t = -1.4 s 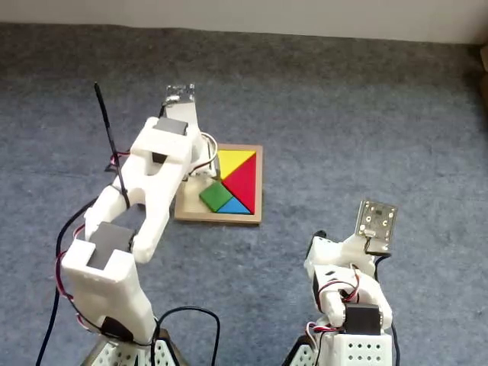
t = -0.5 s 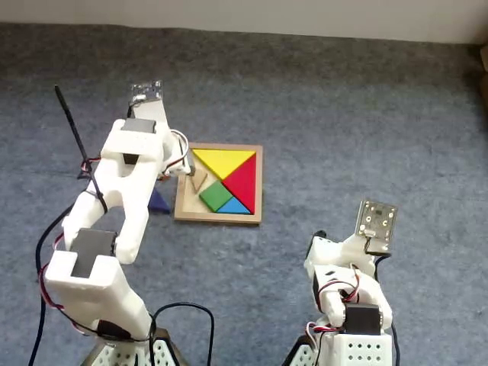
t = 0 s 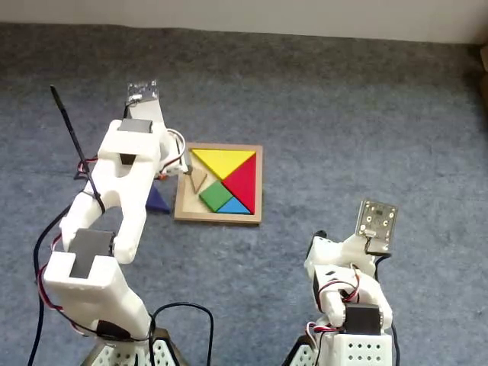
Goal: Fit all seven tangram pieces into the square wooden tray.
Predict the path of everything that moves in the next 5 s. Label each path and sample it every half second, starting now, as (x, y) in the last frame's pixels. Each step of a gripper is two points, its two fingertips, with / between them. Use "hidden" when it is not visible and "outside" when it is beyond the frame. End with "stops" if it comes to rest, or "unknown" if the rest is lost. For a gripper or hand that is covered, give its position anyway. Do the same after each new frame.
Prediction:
small tan triangle: (197, 178) (202, 178) (206, 178) (210, 178) stops
left gripper: (157, 176)/(190, 174) (151, 168)/(183, 165) (144, 160)/(177, 157) (138, 153)/(170, 149) (141, 153)/(172, 149) (143, 154)/(174, 151) (144, 158)/(174, 156) (148, 161)/(178, 160) (153, 161)/(180, 159) (154, 162)/(184, 161) (155, 164)/(187, 165)

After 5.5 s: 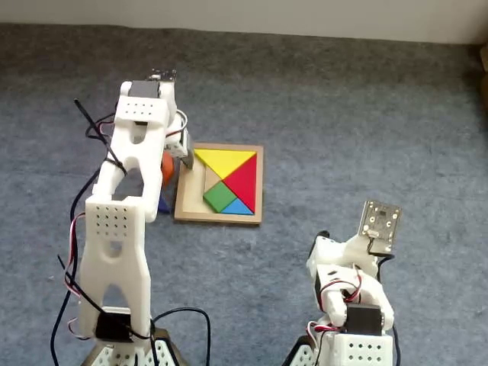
orange parallelogram: (164, 167) (163, 167) (163, 168) (161, 169) (159, 169) (158, 171) (164, 170) (174, 167) (183, 166) (191, 170) (192, 170)
left gripper: (156, 166)/(191, 169) (150, 162)/(185, 162) (146, 161)/(182, 160) (146, 164)/(180, 163) (146, 168)/(178, 166) (149, 172)/(171, 172) (157, 172)/(172, 172) (167, 167)/(181, 168) (176, 166)/(191, 167) (184, 175)/(201, 176) (183, 173)/(200, 174)

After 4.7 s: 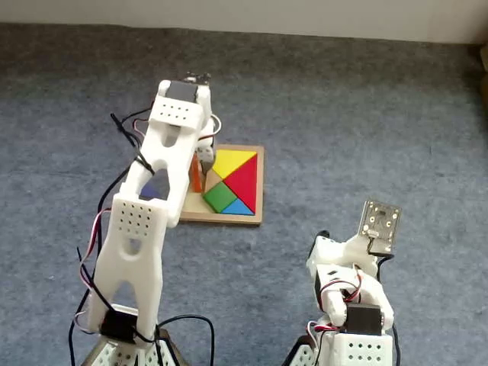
orange parallelogram: (194, 172) (190, 169) (186, 166) (182, 163) (182, 163) (186, 165) (200, 172) stops
left gripper: (187, 178)/(204, 180) (181, 169)/(197, 170) (174, 159)/(190, 159) (164, 151)/(178, 151) (145, 155)/(156, 155) (165, 162)/(175, 163) (178, 166)/(186, 166) (158, 174)/(164, 174) (140, 188)/(148, 187) (127, 206)/(148, 201) (127, 215)/(171, 207)

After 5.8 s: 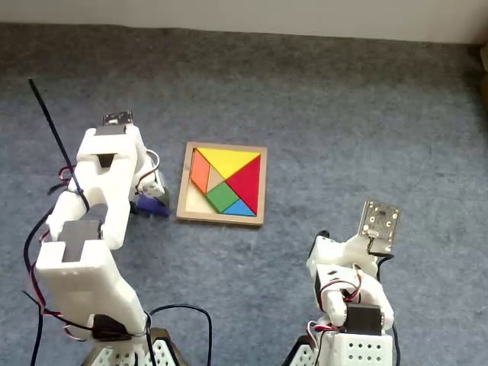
purple triangle: (151, 201) (149, 198) (146, 194) (189, 197) (196, 202) stops
left gripper: (133, 213)/(169, 207) (131, 208)/(165, 202) (129, 202)/(162, 196) (170, 200)/(204, 197) (176, 205)/(213, 201) (172, 203)/(219, 197) (152, 201)/(166, 199) (177, 213)/(186, 213) (187, 209)/(197, 211) (187, 197)/(197, 199) (189, 202)/(199, 203)

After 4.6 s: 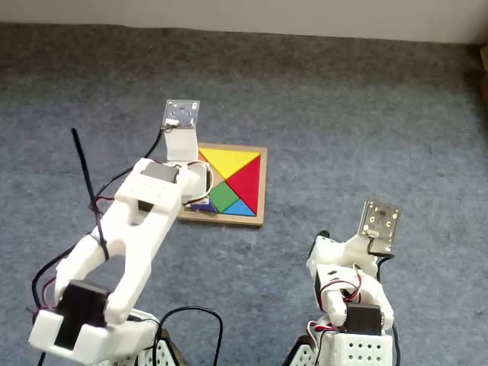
left gripper: (188, 197)/(198, 199) (189, 203)/(199, 204) (188, 207)/(197, 209) (172, 207)/(182, 208) (160, 200)/(176, 196) (148, 200)/(163, 197) (138, 203)/(153, 201) (141, 231)/(153, 231) (143, 249)/(152, 250) stops
right gripper: (320, 234)/(327, 233) (320, 234)/(327, 233) (323, 234)/(330, 233) (323, 234)/(330, 233) (325, 233)/(333, 235) (321, 233)/(330, 235) (314, 239)/(323, 241) (304, 252)/(314, 254) stops

